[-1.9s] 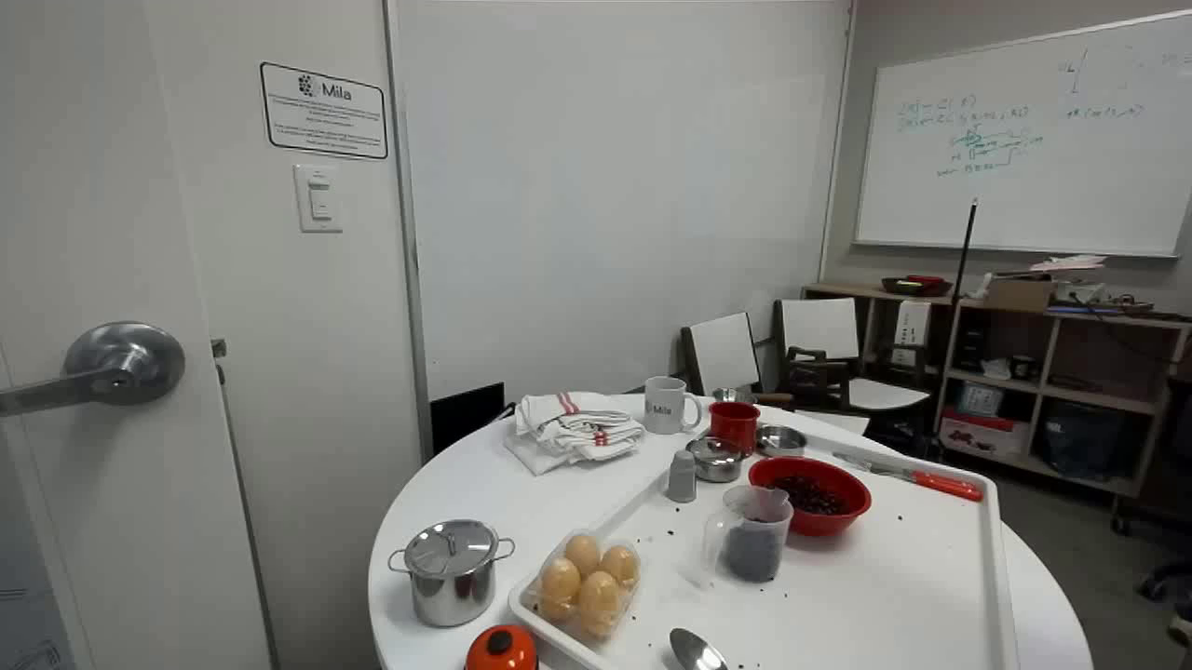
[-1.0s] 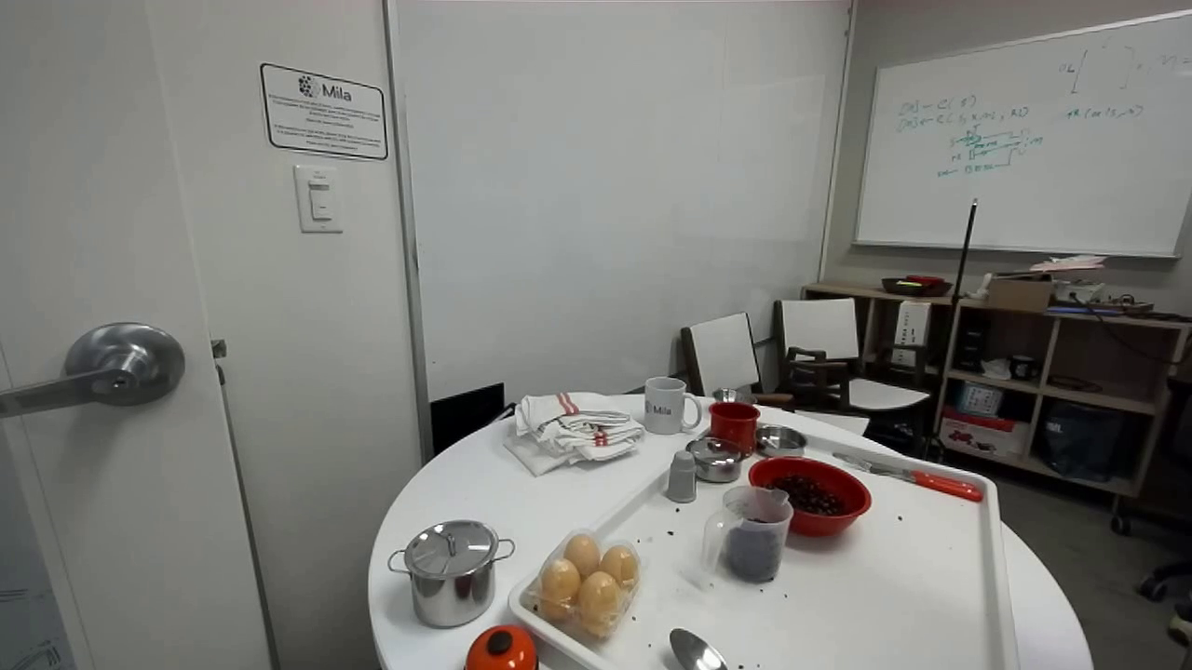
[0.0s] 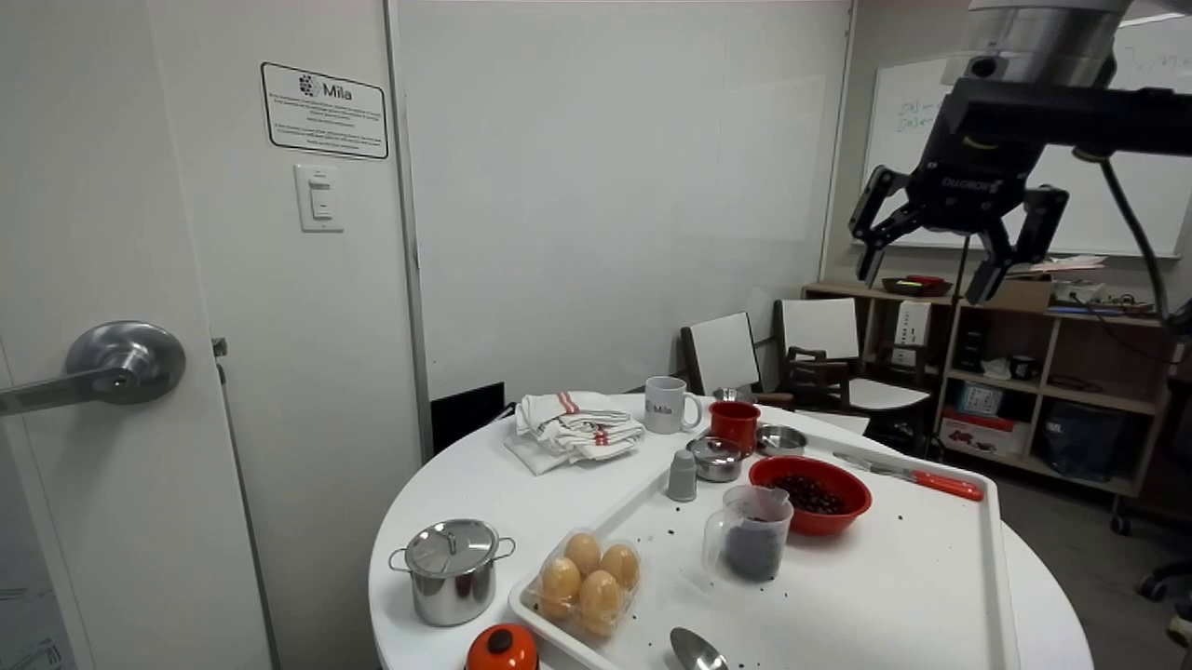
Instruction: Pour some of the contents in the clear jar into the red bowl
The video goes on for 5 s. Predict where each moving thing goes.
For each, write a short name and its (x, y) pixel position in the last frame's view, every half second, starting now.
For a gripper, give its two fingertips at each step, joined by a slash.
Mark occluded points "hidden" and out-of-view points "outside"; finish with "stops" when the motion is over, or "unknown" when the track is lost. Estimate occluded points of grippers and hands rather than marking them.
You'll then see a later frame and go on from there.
gripper: (965, 300)/(865, 284) (942, 313)/(843, 294) (970, 347)/(867, 320) (965, 364)/(863, 332) (967, 383)/(863, 361) (984, 383)/(876, 366) (953, 391)/(849, 384) (879, 446)/(784, 440) (841, 457)/(764, 433) (832, 463)/(762, 434) (817, 481)/(746, 457)

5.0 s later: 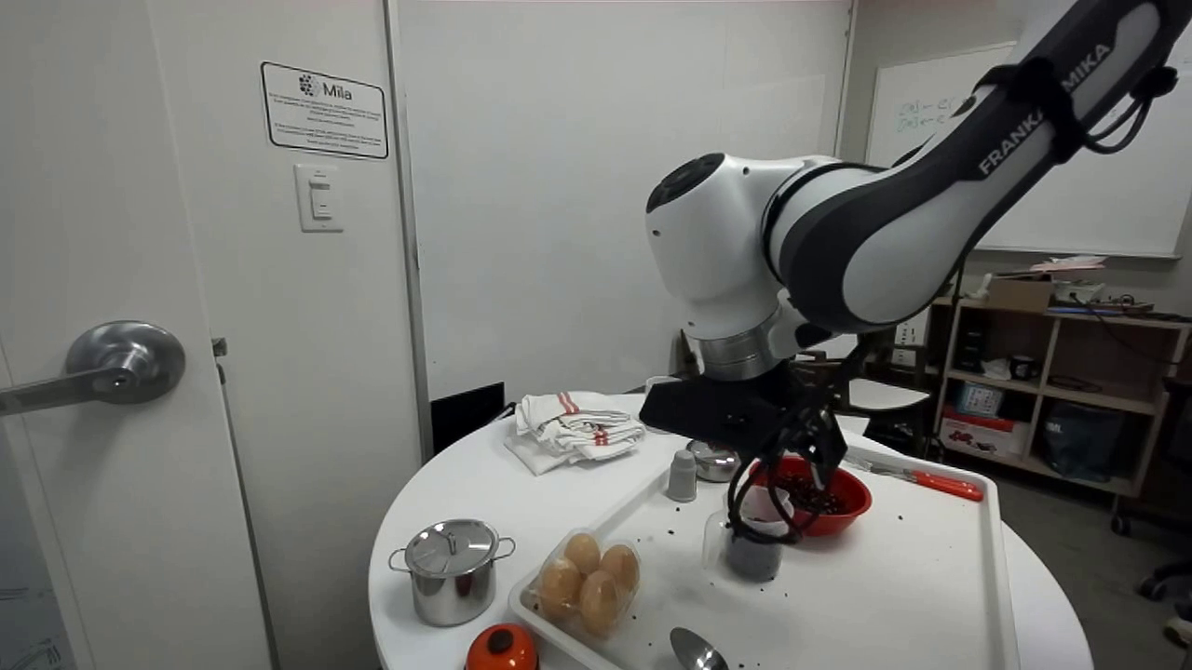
gripper: (817, 481)/(746, 457) (800, 497)/(731, 478) (801, 491)/(735, 469) (799, 493)/(731, 473) (776, 530)/(699, 516) (737, 555)/(669, 526) (736, 562)/(677, 529) (765, 566)/(704, 535) (752, 560)/(716, 542) (749, 563)/(730, 554) (769, 557)/(746, 551)

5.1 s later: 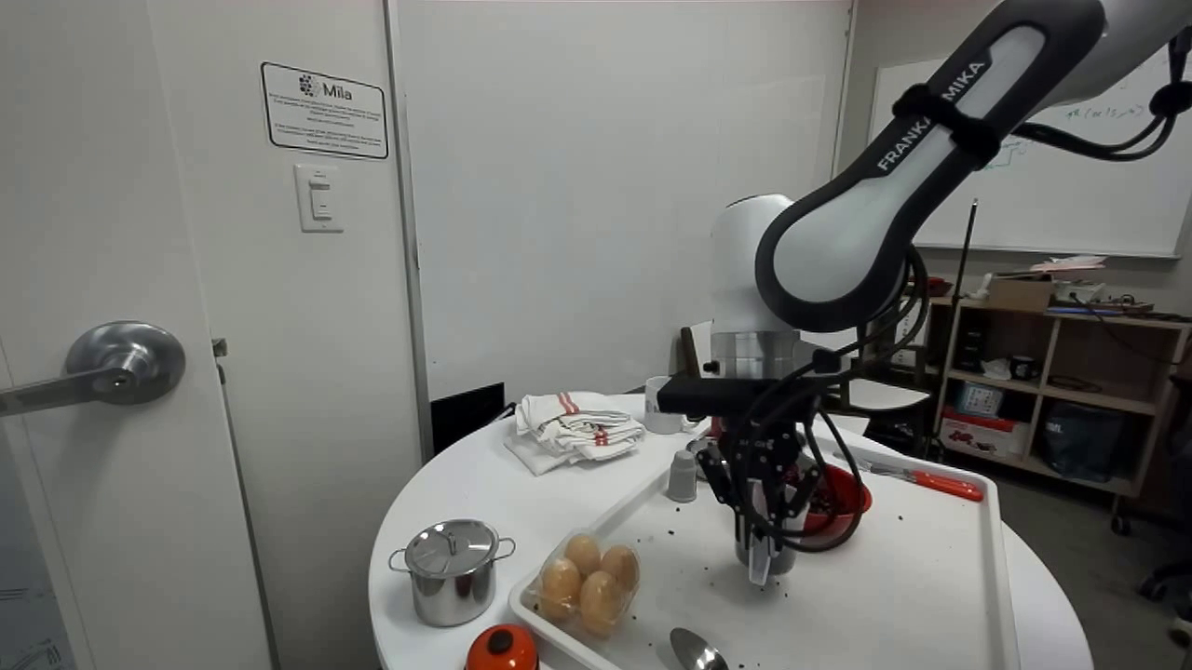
clear plastic measuring jar: (767, 538) (791, 498) (838, 445) (877, 434) (876, 440) (860, 434) (843, 427) (828, 420) (823, 417) (818, 410) (812, 394)
gripper: (772, 553)/(749, 547) (802, 518)/(777, 513) (858, 451)/(830, 446) (906, 438)/(876, 435) (899, 443)/(869, 441) (850, 411)/(826, 410) (827, 391)/(807, 394) (812, 378)/(794, 384) (819, 364)/(800, 370) (829, 363)/(807, 368) (833, 337)/(810, 342)

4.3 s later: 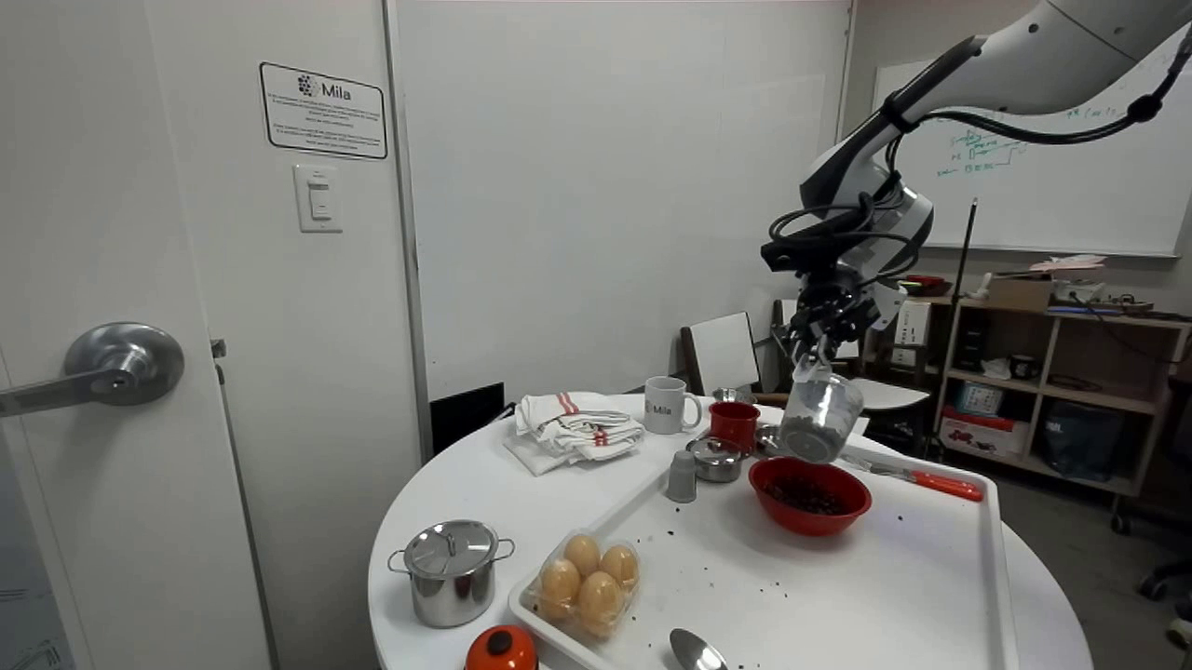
clear plastic measuring jar: (819, 415) (814, 399) (809, 383) (804, 369) (799, 362) (794, 355) (792, 348) (789, 342) (790, 344) (803, 367) (777, 395)
gripper: (826, 367)/(805, 371) (833, 345)/(810, 350) (831, 323)/(808, 327) (823, 316)/(802, 320) (822, 308)/(800, 312) (820, 298)/(798, 302) (819, 292)/(797, 295) (816, 287)/(795, 290) (816, 286)/(794, 289) (818, 313)/(798, 318) (774, 363)/(754, 369)

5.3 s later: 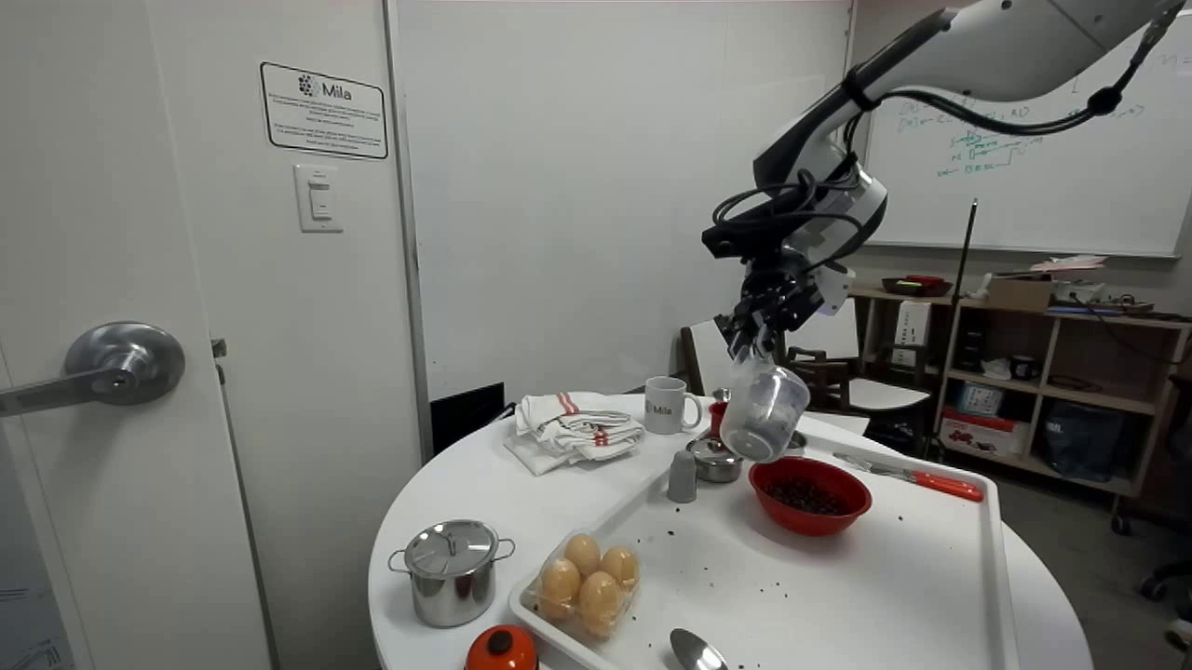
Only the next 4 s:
clear plastic measuring jar: (764, 409) (774, 428) (785, 446) (798, 467) (834, 516) (870, 564) (893, 599) stops
gripper: (764, 359)/(743, 364) (764, 352)/(741, 355) (754, 445)/(733, 440) (781, 482)/(762, 473) (826, 524)/(805, 514) (862, 579)/(838, 568) (871, 628)/(846, 616) (870, 633)/(822, 612) (854, 577)/(776, 543)

